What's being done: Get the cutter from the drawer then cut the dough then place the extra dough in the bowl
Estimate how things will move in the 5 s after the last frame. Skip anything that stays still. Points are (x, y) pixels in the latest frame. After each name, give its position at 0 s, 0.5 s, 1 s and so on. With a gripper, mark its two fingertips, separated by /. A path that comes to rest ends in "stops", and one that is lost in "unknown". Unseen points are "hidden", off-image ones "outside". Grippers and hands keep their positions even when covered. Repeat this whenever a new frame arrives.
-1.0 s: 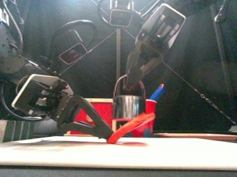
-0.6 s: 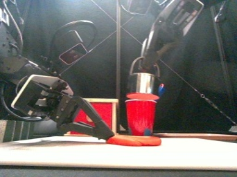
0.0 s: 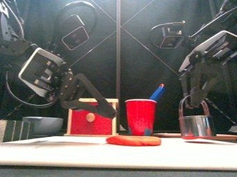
metal cookie cutter: (197, 121) (200, 125) (202, 126) stops
red dough ring: (134, 140) (134, 140) (134, 140) (134, 140) (134, 140) (134, 137) (129, 121) (105, 97) (80, 73) (56, 96) (51, 109)
left gripper: (115, 117)/(114, 115) (119, 109)/(118, 106) (123, 115)/(124, 112) (122, 129)/(126, 126) (122, 140)/(127, 137) (125, 134)/(128, 131) (126, 107)/(128, 105) (103, 84)/(105, 82) (80, 61)/(82, 59) (59, 84)/(61, 82) (53, 97)/(57, 96)
right gripper: (188, 107)/(194, 106) (191, 110)/(197, 109) (178, 101)/(188, 95) (169, 100)/(176, 98) (163, 99)/(166, 101) (163, 101)/(166, 102) (162, 101)/(166, 102) (161, 102)/(165, 103) (160, 102)/(164, 103) (159, 103)/(163, 104) (157, 106)/(160, 107)

